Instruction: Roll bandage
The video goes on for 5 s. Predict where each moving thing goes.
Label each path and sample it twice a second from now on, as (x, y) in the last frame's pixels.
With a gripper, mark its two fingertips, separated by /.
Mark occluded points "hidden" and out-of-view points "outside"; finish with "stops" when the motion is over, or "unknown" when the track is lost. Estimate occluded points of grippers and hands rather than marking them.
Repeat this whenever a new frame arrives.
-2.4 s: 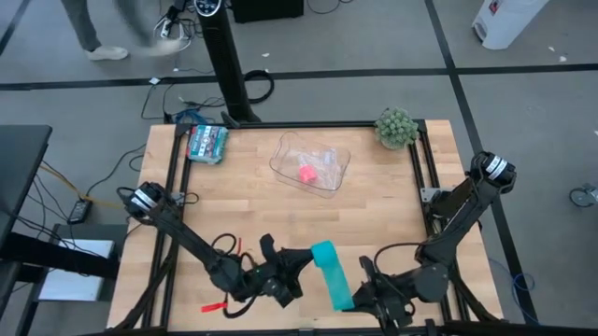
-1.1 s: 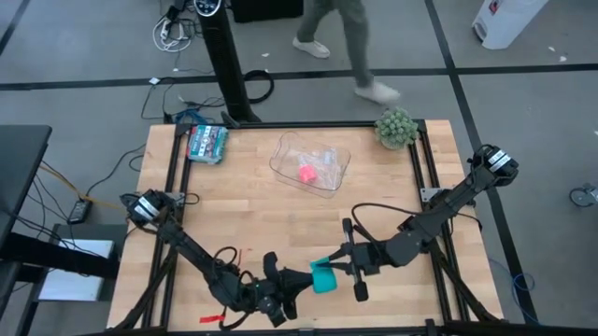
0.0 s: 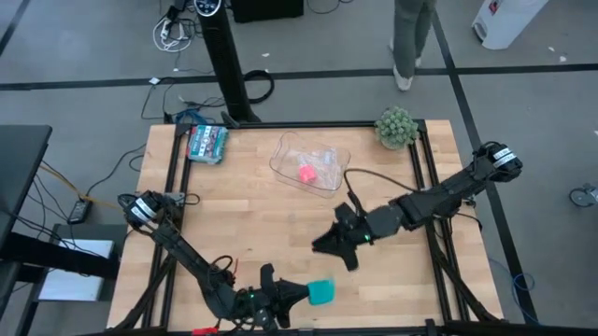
teal bandage roll: (320, 292) (313, 287) (309, 281) (310, 273) (312, 273) (312, 275) (311, 276) (312, 277) (314, 277) (325, 280) (339, 283)
robot's left gripper: (312, 290)/(312, 291) (306, 288)/(306, 289) (298, 277)/(298, 278) (299, 266)/(300, 267) (302, 268)/(303, 269) (301, 269)/(302, 270) (301, 270)/(302, 272) (302, 270)/(302, 272) (302, 267)/(303, 268) (314, 262)/(315, 263) (331, 269)/(331, 269)
robot's right gripper: (312, 249)/(312, 243) (321, 240)/(320, 235) (344, 272)/(343, 270) (335, 272)/(335, 272) (330, 263)/(328, 269) (330, 279)/(331, 287) (324, 272)/(325, 283) (317, 268)/(317, 276) (316, 286)/(316, 286) (337, 319)/(337, 319) (346, 317)/(346, 317)

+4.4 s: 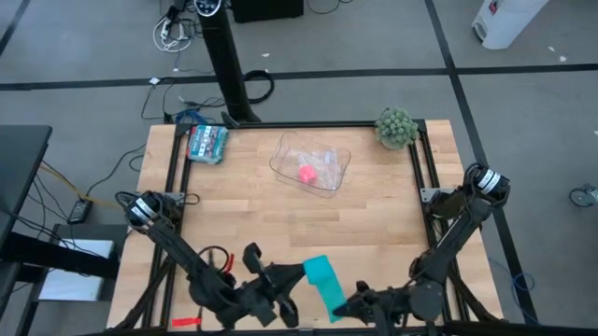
teal bandage roll: (321, 280) (339, 282) (338, 287) (333, 295) (327, 303) (326, 304) (324, 302) (315, 300) (326, 306) (332, 303) (331, 296)
robot's left gripper: (308, 265)/(309, 266) (330, 265)/(330, 265) (330, 286)/(330, 286) (325, 303)/(325, 303) (318, 313)/(318, 313) (318, 307)/(318, 308) (316, 305)/(316, 305) (307, 300)/(307, 300) (320, 302)/(320, 303) (324, 292)/(325, 293) (324, 287)/(325, 288)
robot's right gripper: (334, 314)/(334, 314) (344, 323)/(344, 323) (341, 290)/(341, 290) (327, 265)/(327, 265) (320, 272)/(320, 272) (323, 280)/(319, 271) (318, 269)/(317, 261) (336, 268)/(334, 259) (331, 277)/(330, 271) (322, 288)/(321, 286) (325, 291)/(325, 291)

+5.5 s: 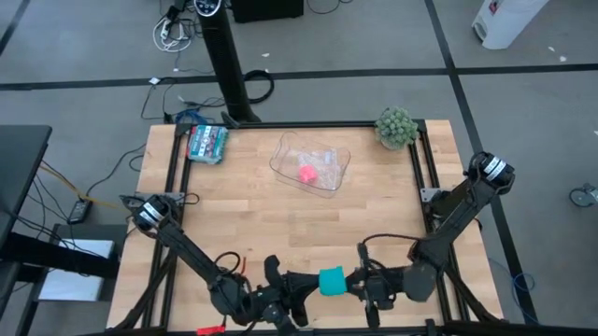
teal bandage roll: (332, 281) (334, 267) (336, 258) (320, 252) (306, 247) (306, 242) (304, 238) (297, 224) (296, 232) (294, 238) hidden
robot's left gripper: (324, 277)/(324, 278) (326, 263)/(326, 264) (332, 251)/(332, 252) (318, 241)/(318, 242) (306, 236)/(306, 236) (306, 232)/(305, 232) (302, 232)/(302, 232) (292, 214)/(292, 214) (289, 230)/(288, 230) (291, 229)/(289, 236) (293, 228)/(291, 237)
robot's right gripper: (332, 288)/(332, 288) (355, 257)/(355, 256) (354, 254)/(354, 254) (347, 245)/(347, 244) (329, 241)/(329, 241) (329, 239)/(329, 239) (346, 225)/(346, 225) (340, 235)/(340, 235) stops

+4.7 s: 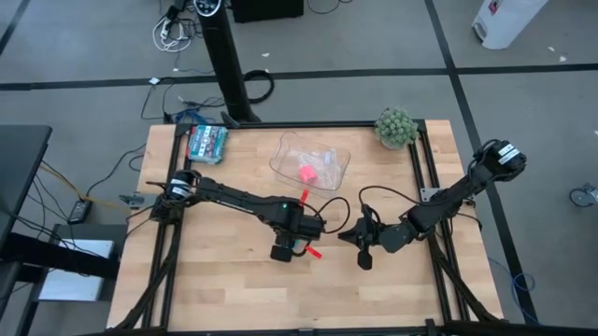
teal bandage roll: (294, 238) hidden hidden (303, 240) hidden hidden hidden hidden hidden hidden (306, 228)
robot's left gripper: (291, 228)/(289, 237) (289, 230)/(287, 240) (298, 231)/(297, 241) (305, 229)/(304, 239) (311, 230)/(310, 239) (301, 228)/(300, 237) (295, 224)/(293, 233) (294, 220)/(292, 229) (303, 214)/(301, 223) (306, 178)/(306, 187) (308, 153)/(309, 162)
robot's right gripper: (338, 237)/(338, 235) (337, 237)/(338, 236) (320, 248)/(320, 247) (309, 238)/(309, 238) (313, 239)/(313, 239) (312, 238)/(312, 238) (312, 228)/(312, 228) (310, 218)/(310, 217) (315, 220)/(315, 220) (329, 210)/(329, 209) (331, 203)/(331, 202)

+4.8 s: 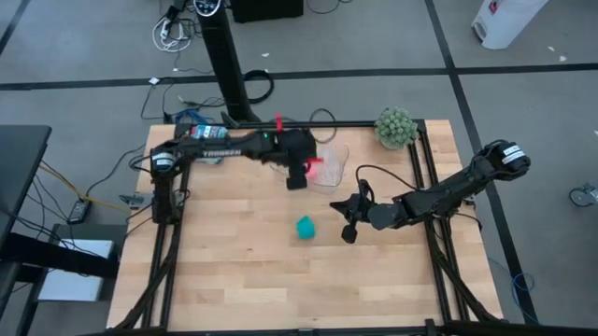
small black camera: (306, 333) (306, 333) (304, 333) (302, 332) (304, 333) (316, 330) (320, 322) stops
robot's left gripper: (305, 158)/(305, 168) (311, 154)/(312, 164) (310, 156)/(311, 167) (306, 162)/(307, 163) (314, 159)/(314, 159) (324, 150)/(322, 157) (318, 130)/(317, 144) (320, 137)/(319, 149) (319, 139)/(318, 148) (320, 139)/(319, 147) (322, 141)/(322, 143)

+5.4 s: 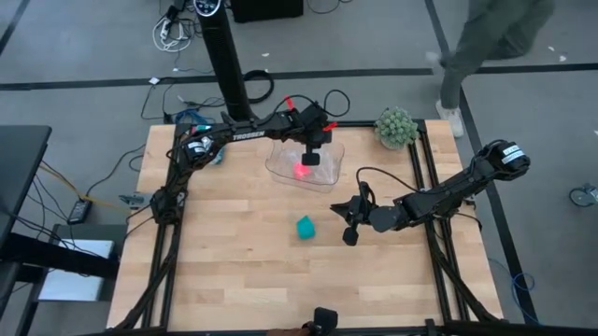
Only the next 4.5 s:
clear bag with pink label: (307, 165) (308, 164) (310, 164) hidden hidden hidden (307, 222) stops
small black camera: (324, 321) (329, 327) (314, 333) (306, 333) stops
robot's left gripper: (323, 143)/(323, 143) (326, 146)/(326, 146) (320, 156)/(320, 156) (315, 169)/(315, 169) (306, 187)/(306, 187) (307, 200)/(307, 200) (303, 222)/(303, 222) (298, 221)/(298, 221) (299, 220)/(299, 220) (306, 216)/(306, 216)
robot's right gripper: (331, 208)/(331, 206) (331, 208)/(331, 206) (337, 193)/(338, 192) (332, 231)/(331, 230) (325, 200)/(325, 199) (333, 236)/(333, 236) (330, 233)/(331, 231) (338, 227)/(340, 220) (330, 222)/(331, 214) (327, 218)/(328, 211)

